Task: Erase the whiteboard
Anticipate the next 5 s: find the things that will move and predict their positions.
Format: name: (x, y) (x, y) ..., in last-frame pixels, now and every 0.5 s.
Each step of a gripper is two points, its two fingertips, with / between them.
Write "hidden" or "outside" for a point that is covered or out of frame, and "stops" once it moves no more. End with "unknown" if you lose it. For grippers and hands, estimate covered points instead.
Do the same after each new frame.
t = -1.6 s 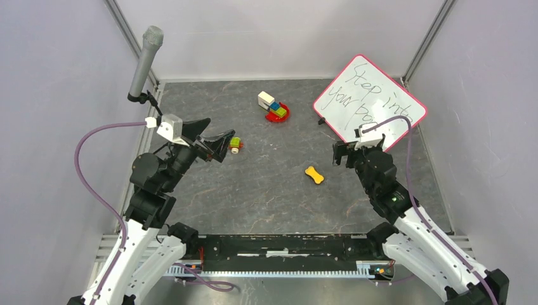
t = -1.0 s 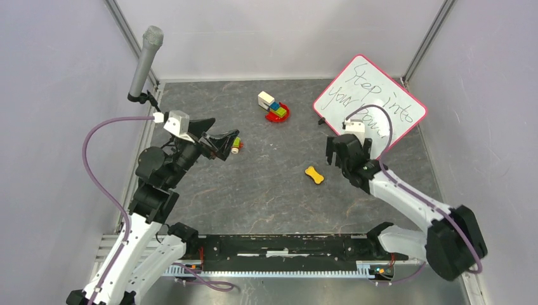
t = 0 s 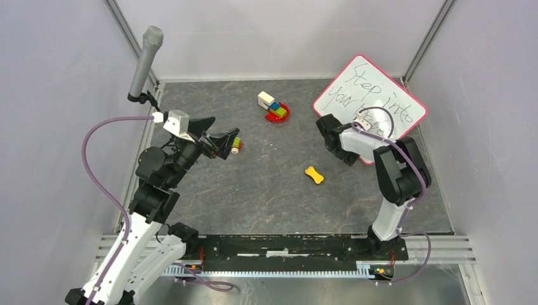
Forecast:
red-framed whiteboard: (368, 108) (368, 108) (368, 108) (366, 108) (356, 112) (333, 120) (300, 129) (290, 138) (282, 144) stops
yellow bone-shaped eraser: (314, 174) (314, 174) (314, 174) (314, 174) (314, 174) (314, 174) (312, 175) (307, 180) (302, 184) (302, 185) hidden
robot's left gripper: (215, 116)/(237, 126) (217, 117)/(238, 128) (215, 116)/(237, 128) (219, 117)/(240, 127) (218, 117)/(240, 127) (215, 116)/(238, 125) (219, 120)/(242, 122) (219, 141)/(234, 132) (216, 141)/(233, 136) (216, 143)/(234, 139) (220, 144)/(237, 141)
robot's right gripper: (340, 149)/(354, 160) (342, 146)/(353, 157) (347, 147)/(350, 150) (347, 148)/(349, 150) (346, 154)/(348, 155) (337, 163)/(340, 164) (319, 170)/(322, 169) (311, 178)/(313, 176) (309, 185)/(323, 179) (298, 191)/(318, 186) (293, 188)/(310, 184)

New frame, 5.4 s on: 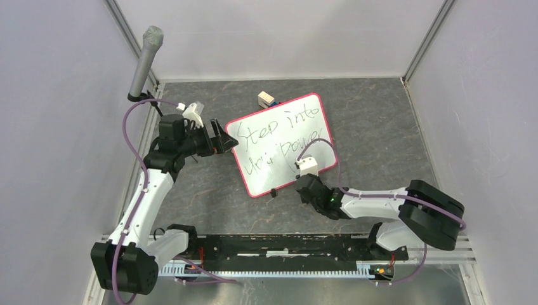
yellow bone-shaped eraser: hidden (303, 195) hidden hidden hidden hidden hidden hidden (282, 155) (249, 133) (243, 131)
robot's left gripper: (219, 144)/(237, 141) (219, 144)/(237, 141) (220, 145)/(237, 141) (220, 145)/(237, 142) (220, 145)/(237, 142) (221, 146)/(238, 142) (220, 144)/(237, 140) (219, 144)/(236, 139) (220, 132)/(230, 126) (222, 130)/(229, 125) (226, 127)/(230, 124)
robot's right gripper: (301, 188)/(305, 187) (300, 210)/(314, 201) (297, 199)/(311, 191) (299, 197)/(309, 193) (299, 197)/(308, 193) (299, 197)/(308, 193) (298, 198)/(308, 193) (299, 196)/(305, 193) (281, 156)/(288, 152) (250, 134)/(256, 129) (246, 130)/(251, 125)

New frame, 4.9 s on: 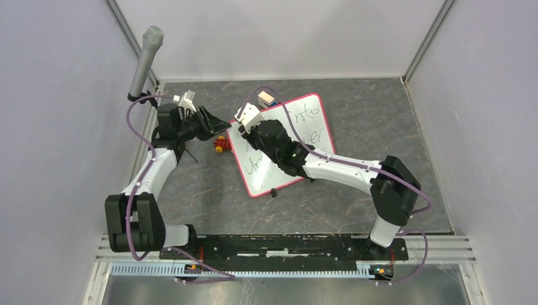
yellow bone-shaped eraser: (245, 131) (240, 131) (240, 131) (241, 130) (243, 126) (241, 127) (240, 132) (244, 135) (241, 143) (260, 139) (249, 146)
robot's right gripper: (247, 129)/(252, 124) (242, 129)/(248, 123) (243, 128)/(249, 122) (242, 129)/(247, 124) (243, 126)/(249, 122) (250, 122)/(256, 119) (238, 135)/(243, 131) (262, 125)/(267, 122) (245, 142)/(250, 138) (265, 137)/(270, 134) (246, 147)/(251, 143)

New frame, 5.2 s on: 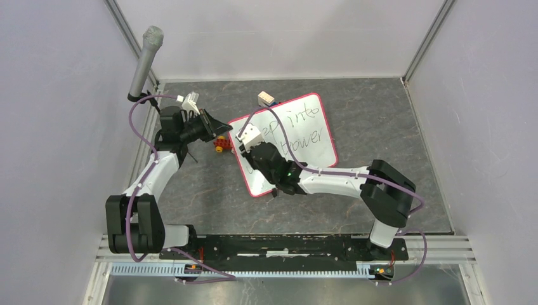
yellow bone-shaped eraser: (245, 149) (266, 137) (247, 149) (256, 144) (263, 138) (273, 126) (251, 133) (280, 118) (277, 123) stops
robot's left gripper: (231, 127)/(232, 127) (231, 127)/(232, 127) (231, 127)/(232, 127) (231, 128)/(232, 127) (231, 127)/(233, 127) (231, 128)/(232, 127) (231, 128)/(232, 127) (231, 128)/(232, 127) (222, 122)/(235, 117) (244, 106)/(256, 101) (257, 116)/(261, 114)
robot's right gripper: (249, 148)/(254, 144) (268, 136)/(274, 133) (245, 151)/(250, 146) (276, 138)/(282, 136) (249, 140)/(254, 136) (284, 125)/(289, 122) (250, 130)/(255, 127) (285, 119)/(290, 117) (277, 126)/(282, 123) (276, 124)/(282, 121) (276, 122)/(281, 119)

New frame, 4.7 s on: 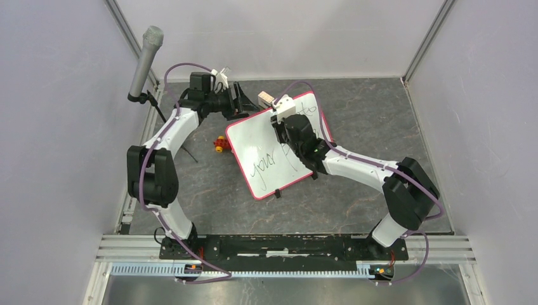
yellow bone-shaped eraser: (277, 121) (273, 119) (281, 120) (271, 122) (270, 120) (284, 115) (290, 112) (300, 116) (301, 111) (297, 107) (295, 107)
robot's left gripper: (249, 114)/(259, 109) (258, 115)/(261, 114) (258, 116)/(260, 115) (260, 116)/(261, 117) (260, 116)/(261, 117) (264, 115)/(269, 115) (272, 116)/(273, 116) stops
robot's right gripper: (277, 124)/(282, 121) (273, 122)/(278, 119) (279, 122)/(285, 120) (280, 130)/(286, 128) (284, 121)/(289, 119) (301, 129)/(306, 128) (282, 111)/(287, 109) (302, 120)/(307, 119) (281, 119)/(287, 118) (303, 114)/(308, 113) (291, 107)/(296, 106)

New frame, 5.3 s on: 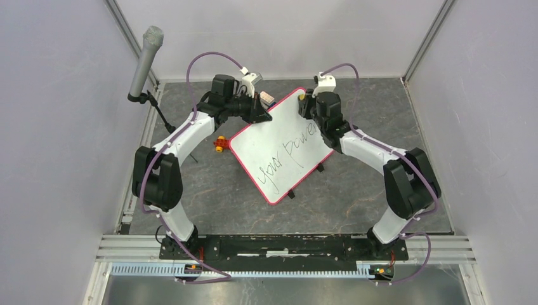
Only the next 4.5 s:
yellow bone-shaped eraser: (303, 98) (308, 113) (308, 97) (309, 117) (315, 126) (324, 130) (315, 126) (316, 136) (307, 138) (306, 141)
robot's right gripper: (302, 102)/(308, 102) (304, 114)/(309, 114) (308, 101)/(313, 101) (314, 127)/(319, 127) (298, 115)/(303, 116) (323, 134)/(328, 135) (301, 114)/(305, 115) (320, 147)/(325, 148) (290, 132)/(294, 133) (315, 151)/(320, 152)

